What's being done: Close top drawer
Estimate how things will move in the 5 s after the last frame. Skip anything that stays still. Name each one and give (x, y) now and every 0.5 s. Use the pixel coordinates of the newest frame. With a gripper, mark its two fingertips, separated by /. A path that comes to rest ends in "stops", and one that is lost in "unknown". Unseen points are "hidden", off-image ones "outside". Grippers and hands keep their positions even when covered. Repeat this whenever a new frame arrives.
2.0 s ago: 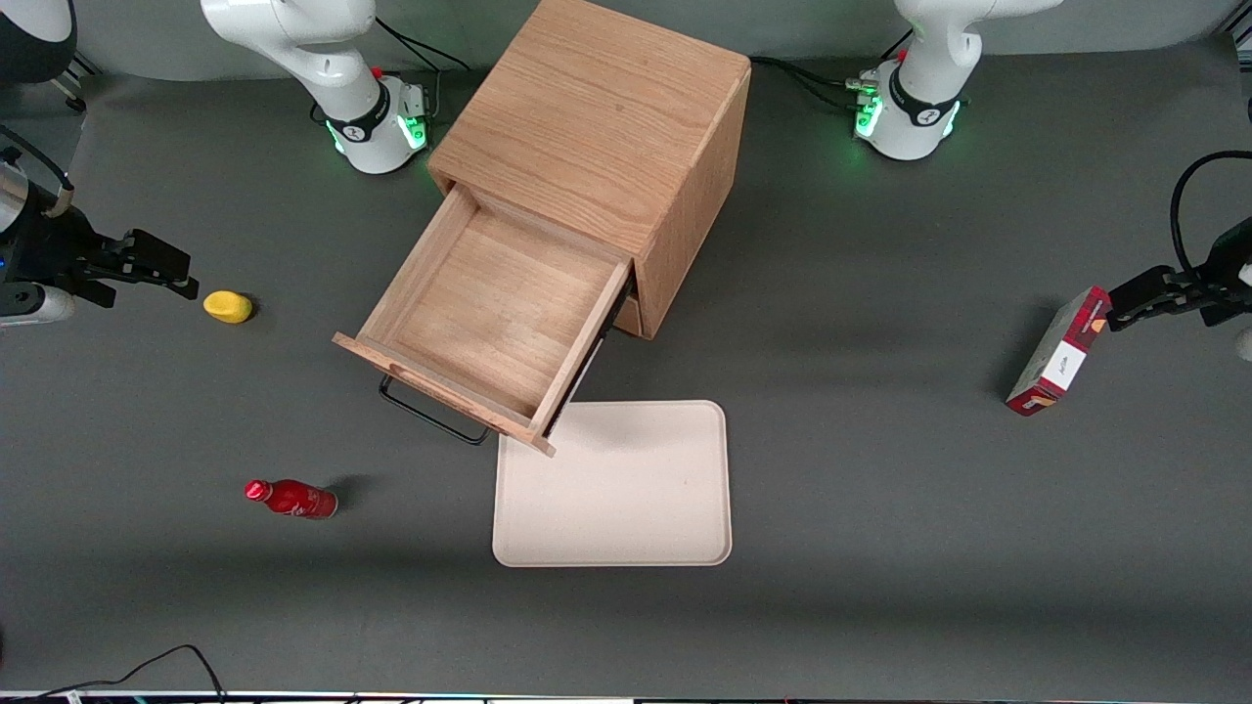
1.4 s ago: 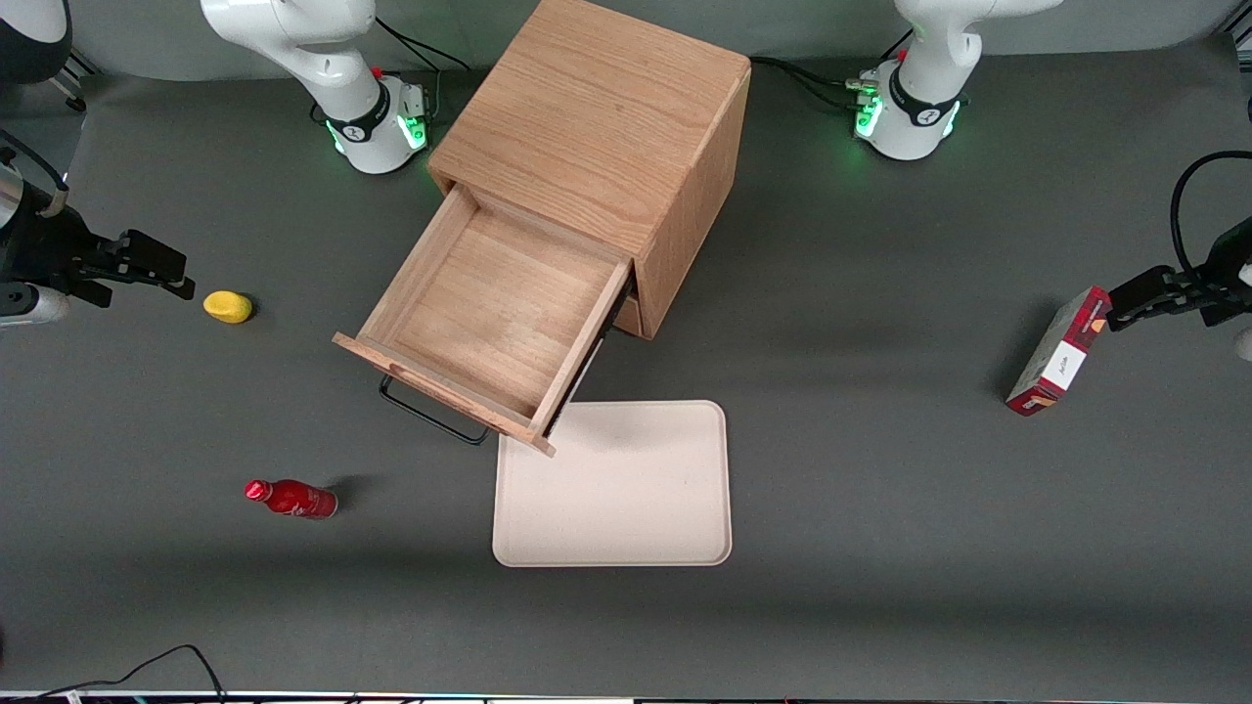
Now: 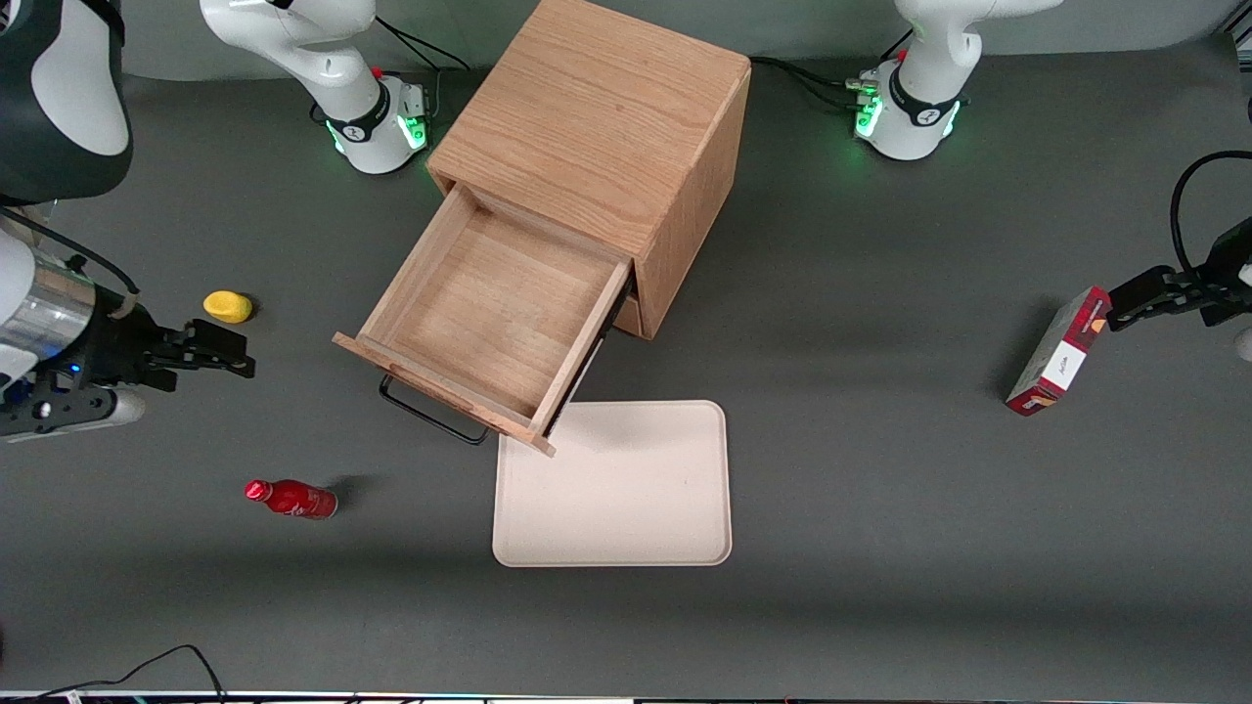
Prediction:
wooden top drawer: (497, 317) (497, 317) (497, 317) (497, 317) (497, 317) (497, 317) (497, 317) (497, 316) (506, 302) (514, 288) (522, 274)
gripper: (180, 383)/(251, 371) (238, 420)/(303, 379) (294, 453)/(347, 397) (337, 456)/(382, 401) (371, 459)/(412, 404) (383, 468)/(424, 415) (396, 466)/(435, 413) (406, 462)/(445, 411) (408, 453)/(448, 404) (432, 427)/(472, 381) (439, 412)/(480, 367)

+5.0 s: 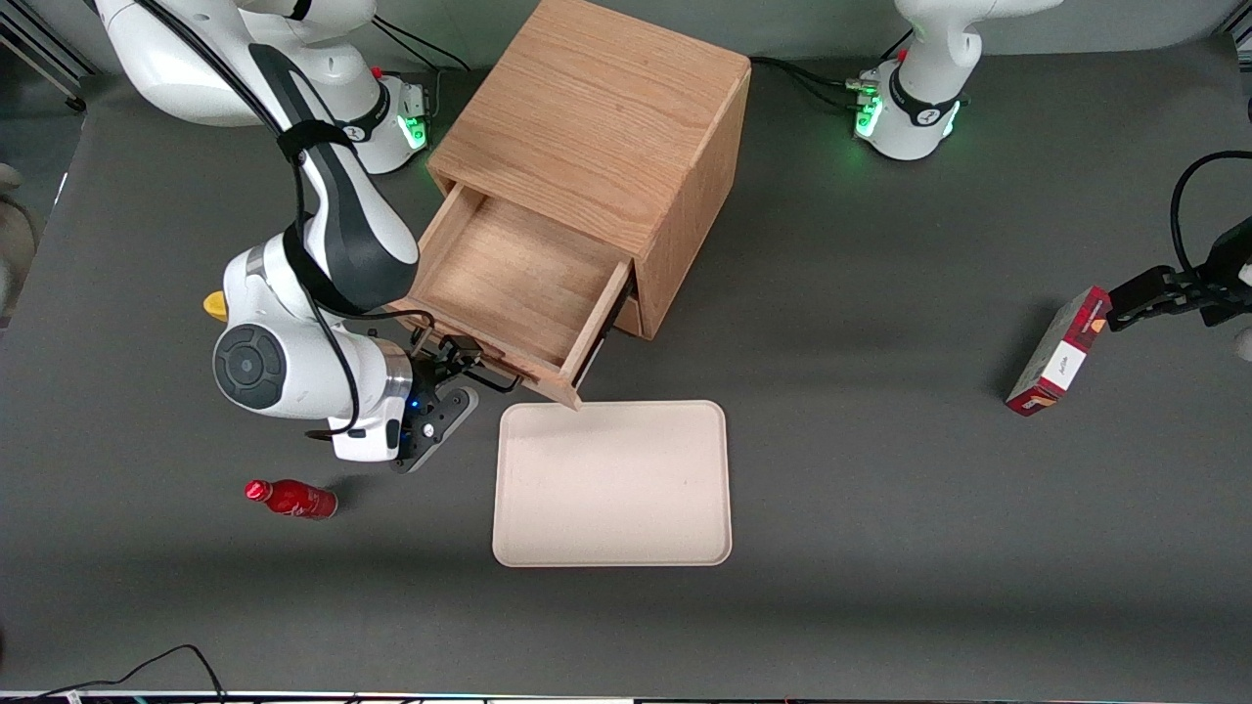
wooden top drawer: (522, 274) (528, 263) (539, 244) (547, 231) (552, 221) (556, 215) (560, 208) (564, 201) (571, 191) (576, 183) (579, 178)
gripper: (439, 411)/(480, 366) (443, 399)/(484, 355) (460, 373)/(502, 333) (477, 357)/(522, 319) (481, 347)/(526, 309) (486, 345)/(528, 303) (487, 338)/(526, 294) (488, 325)/(526, 279) (496, 313)/(531, 266) (504, 304)/(538, 255) (509, 299)/(542, 250)

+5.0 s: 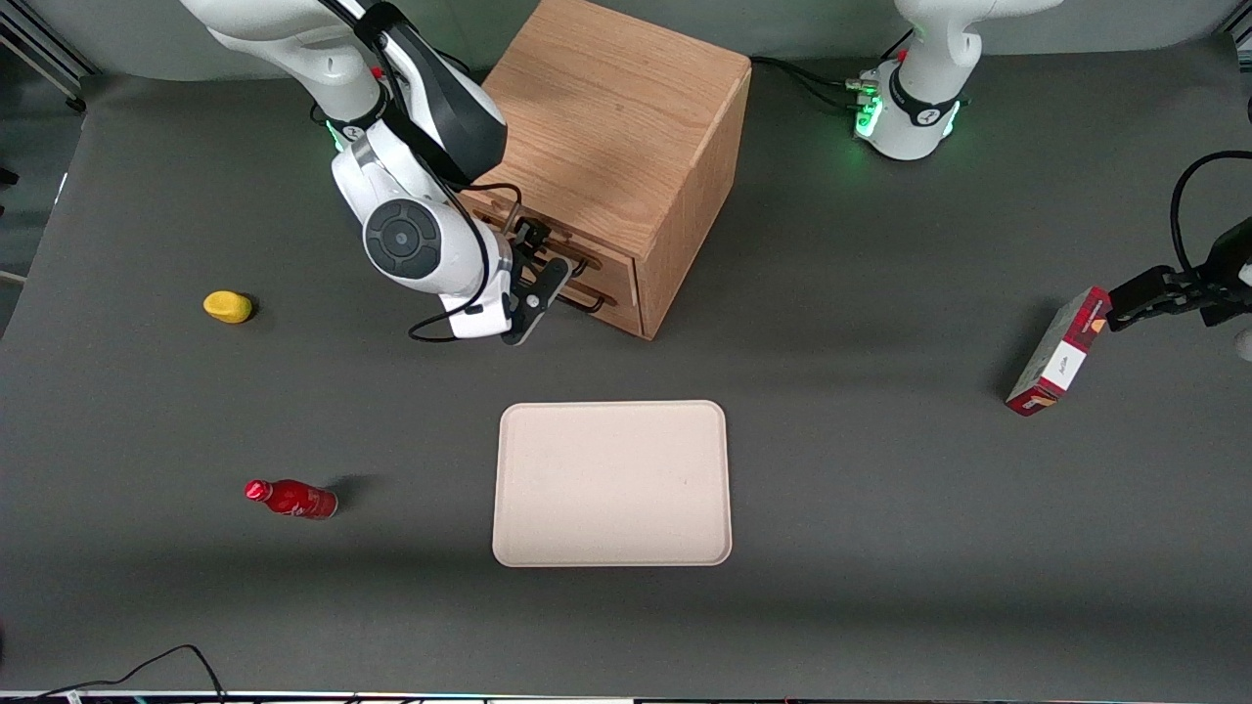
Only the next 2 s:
gripper: (509, 299)/(542, 250) (493, 293)/(529, 241) (377, 289)/(431, 239) (238, 291)/(310, 258) (152, 311)/(225, 293)

